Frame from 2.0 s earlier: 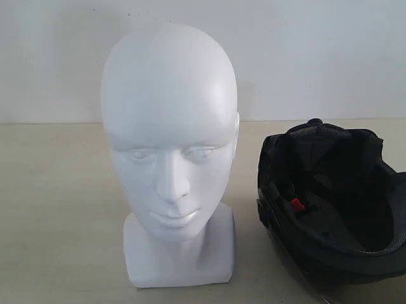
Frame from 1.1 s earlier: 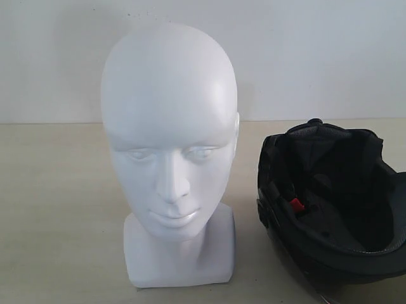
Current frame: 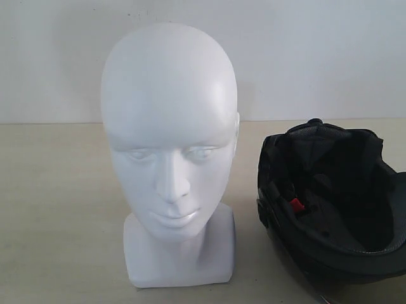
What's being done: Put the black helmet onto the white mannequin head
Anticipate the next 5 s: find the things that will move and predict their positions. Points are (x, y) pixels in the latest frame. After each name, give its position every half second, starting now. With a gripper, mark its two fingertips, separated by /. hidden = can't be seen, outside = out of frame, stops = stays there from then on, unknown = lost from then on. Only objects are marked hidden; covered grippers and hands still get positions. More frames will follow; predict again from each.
black helmet with visor: (338, 206) (338, 206) (338, 206) (338, 206) (338, 206) (338, 206) (338, 206) (339, 206) (346, 204) (346, 201) (356, 182)
robot's right gripper: outside outside (330, 115)/(369, 110) (260, 164)/(294, 158) (255, 201)/(298, 193) (258, 214)/(302, 205) (257, 225)/(300, 217) (256, 228)/(297, 220) (266, 228)/(292, 222) (273, 196)/(293, 194) (297, 140)/(318, 143)

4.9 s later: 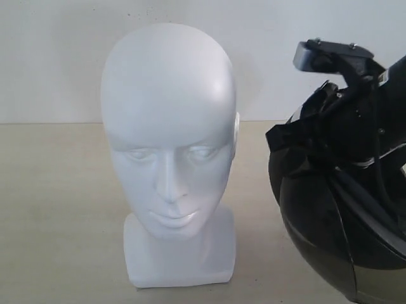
black helmet with visor: (353, 193) (367, 138) (359, 87) (364, 54) (368, 14) hidden hidden hidden hidden hidden hidden
robot's right gripper: (284, 162)/(305, 162) (325, 55)/(341, 70) outside outside outside outside stops

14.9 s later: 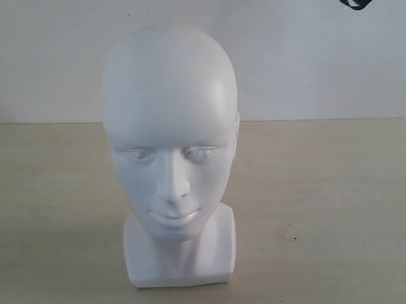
black helmet with visor: (324, 0) hidden hidden hidden (178, 0) hidden (184, 0) (192, 0) (150, 0) (80, 0) (73, 0)

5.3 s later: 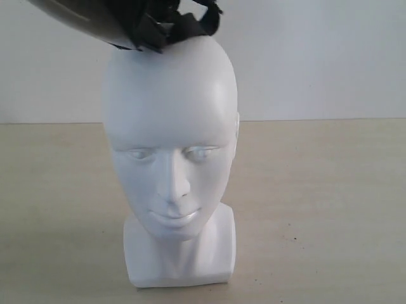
black helmet with visor: (98, 0) (110, 0) (105, 0) (73, 0) (66, 18) (110, 66) (128, 91) stops

